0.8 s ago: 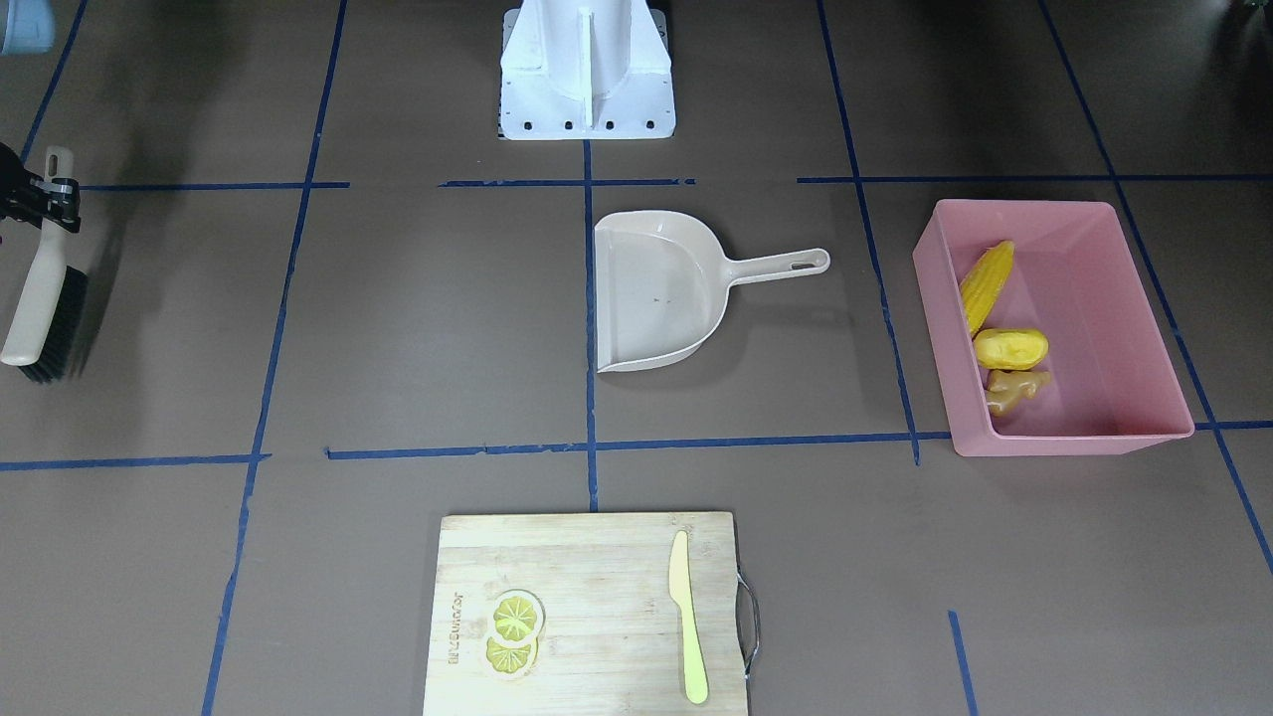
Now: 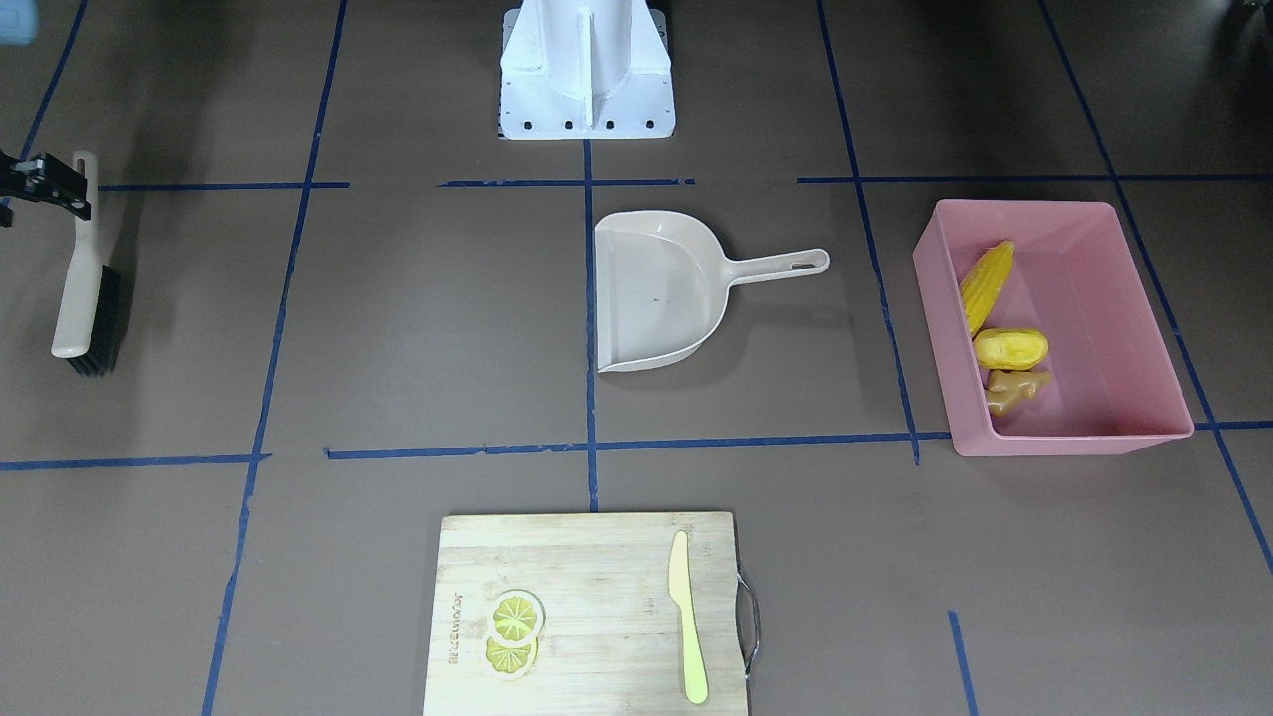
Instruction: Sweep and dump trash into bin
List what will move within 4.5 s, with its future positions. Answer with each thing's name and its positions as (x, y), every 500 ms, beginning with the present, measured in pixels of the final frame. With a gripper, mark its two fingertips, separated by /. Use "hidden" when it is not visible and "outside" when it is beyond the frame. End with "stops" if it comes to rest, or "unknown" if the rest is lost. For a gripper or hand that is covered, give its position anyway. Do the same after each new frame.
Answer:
robot's right gripper: (77, 219)/(10, 225) outside outside outside outside outside stops

